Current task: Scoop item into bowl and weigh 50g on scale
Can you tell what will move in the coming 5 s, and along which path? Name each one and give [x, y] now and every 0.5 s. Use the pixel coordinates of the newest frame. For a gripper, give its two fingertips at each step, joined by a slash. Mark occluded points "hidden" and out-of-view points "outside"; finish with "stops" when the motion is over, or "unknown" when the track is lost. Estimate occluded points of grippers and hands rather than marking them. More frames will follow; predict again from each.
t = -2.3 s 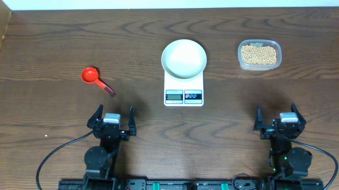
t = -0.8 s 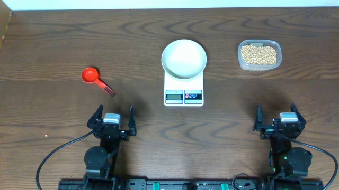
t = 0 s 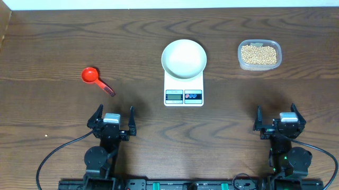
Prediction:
robot's left gripper: [103, 105]/[131, 109] [103, 105]/[131, 109] [103, 105]/[131, 109] [103, 103]/[132, 107] [102, 101]/[131, 105] [102, 76]/[133, 83] [95, 36]/[120, 42] [88, 44]/[108, 41] [69, 78]/[90, 68] [78, 81]/[87, 77] [86, 80]/[87, 80]

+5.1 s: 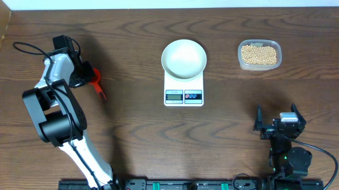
red measuring scoop: [96, 81] [117, 66] [141, 48] [167, 44] [186, 43] [186, 42] [185, 47] [183, 55] [182, 59] stops
robot's left gripper: [86, 80]/[87, 80] [80, 59]/[80, 59] [125, 46]/[126, 45] [174, 48]/[174, 47] [176, 43]/[177, 42] [176, 42]/[176, 41] [178, 48]/[178, 48] [173, 62]/[174, 61] [172, 63]/[172, 62] [172, 63]/[173, 63] [171, 69]/[175, 59]
robot's right gripper: [259, 106]/[290, 105] [259, 106]/[290, 105] [259, 106]/[290, 105] [263, 106]/[295, 105] [243, 107]/[272, 93] [236, 68]/[254, 47] [225, 53]/[230, 52] [195, 57]/[201, 57] [190, 62]/[194, 63] [189, 63]/[191, 64] [190, 64]/[190, 64]

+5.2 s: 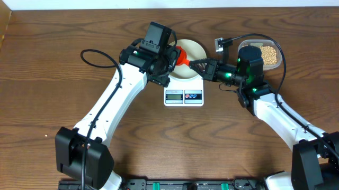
red measuring scoop: [184, 60] [197, 54] [211, 48] [238, 30] [259, 44] [277, 56] [279, 56] [280, 57] [282, 58] [284, 59] [285, 59]
robot's left gripper: [168, 76]/[177, 55] [157, 73]/[171, 56] [151, 61]/[168, 55] [155, 57]/[171, 57] [157, 58]/[173, 60] [166, 58]/[182, 61] [177, 74]/[191, 77] [187, 89]/[192, 90] [186, 94]/[187, 94] [187, 91]/[188, 91] [188, 94]/[189, 94]
robot's right gripper: [190, 64]/[190, 64] [210, 56]/[210, 56] [216, 58]/[216, 58] [245, 34]/[245, 34] [281, 57]/[281, 57] [281, 59]/[281, 59] [283, 59]/[283, 59] [285, 60]/[285, 60] [286, 60]/[286, 60] stops

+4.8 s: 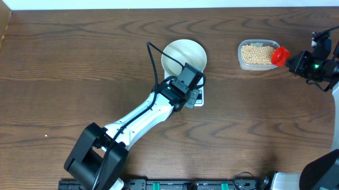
red measuring scoop: [285, 59] [285, 60] [284, 60] [284, 60] [285, 61] [286, 61] [286, 61] [286, 61] [287, 60] [287, 60] [291, 54]
robot's left gripper: [187, 91]/[187, 92] [188, 98]/[189, 98] [189, 98]/[189, 98] [187, 93]/[188, 93] [187, 94]/[188, 94] [188, 94]/[188, 94] [188, 93]/[188, 94] [186, 96]/[187, 96] [185, 100]/[185, 101] [185, 81]/[185, 81] [168, 63]/[169, 64]
robot's right gripper: [287, 61]/[287, 61] [287, 61]/[287, 61] [287, 62]/[287, 62] [287, 63]/[287, 63] [287, 63]/[287, 63] [288, 63]/[288, 63] [288, 63]/[288, 63] [288, 63]/[288, 63] [288, 63]/[288, 63] [289, 61]/[289, 61] [294, 54]/[294, 54]

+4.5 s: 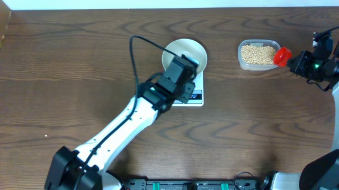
red measuring scoop: [287, 60] [291, 54] [295, 48] [297, 46] [296, 47] [295, 50] [293, 54] [292, 56] stops
robot's left gripper: [185, 81]/[185, 81] [168, 63]/[169, 64] [170, 59]/[171, 59] [170, 59]/[171, 59] [175, 68]/[176, 68] [185, 93]/[186, 93] [186, 97]/[187, 98] [188, 97]/[188, 98] [188, 94]/[189, 95] stops
robot's right gripper: [289, 61]/[289, 61] [294, 54]/[294, 54] [298, 48]/[298, 48] [298, 49]/[298, 49] [297, 50]/[297, 50] [296, 53]/[296, 53] [294, 57]/[294, 57] [293, 59]/[293, 59] stops

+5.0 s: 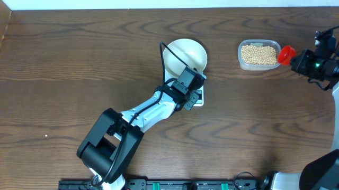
robot's left gripper: [188, 92]/[189, 93] [189, 93]/[190, 93] [191, 84]/[192, 85] [178, 94]/[179, 95] [168, 89]/[168, 90] [152, 100]/[153, 100] [157, 109]/[158, 109] [163, 109]/[164, 109] [158, 106]/[169, 112] [156, 99]/[168, 105] [153, 97]/[167, 105]

